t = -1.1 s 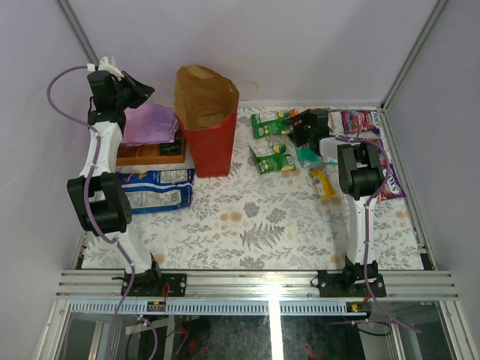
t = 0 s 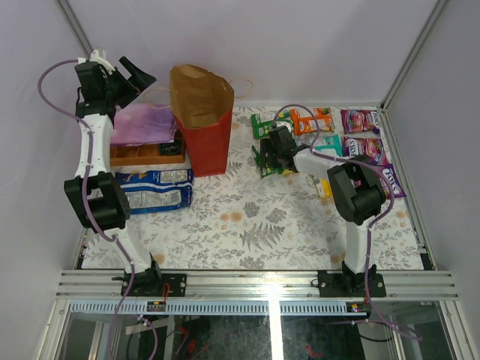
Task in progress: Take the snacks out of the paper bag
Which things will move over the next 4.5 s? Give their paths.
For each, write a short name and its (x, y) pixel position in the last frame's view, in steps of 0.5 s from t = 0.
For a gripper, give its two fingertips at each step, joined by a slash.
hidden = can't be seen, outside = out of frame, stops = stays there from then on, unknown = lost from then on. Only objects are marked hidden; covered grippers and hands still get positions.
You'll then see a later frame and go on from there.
robot's left gripper: (140, 92)/(155, 78) (134, 89)/(150, 75) (127, 89)/(144, 74) (146, 103)/(170, 90) (145, 109)/(169, 96) (148, 109)/(171, 97) (148, 108)/(171, 96) (146, 101)/(170, 90) (164, 155)/(186, 148) (165, 165)/(187, 161)
robot's right gripper: (262, 163)/(280, 163) (261, 155)/(279, 156) (261, 141)/(285, 143) (296, 168)/(319, 174) (318, 178)/(334, 184) (322, 181)/(331, 184) (328, 180)/(346, 188) (301, 159)/(323, 164) (282, 166)/(306, 166) (303, 176)/(328, 179)

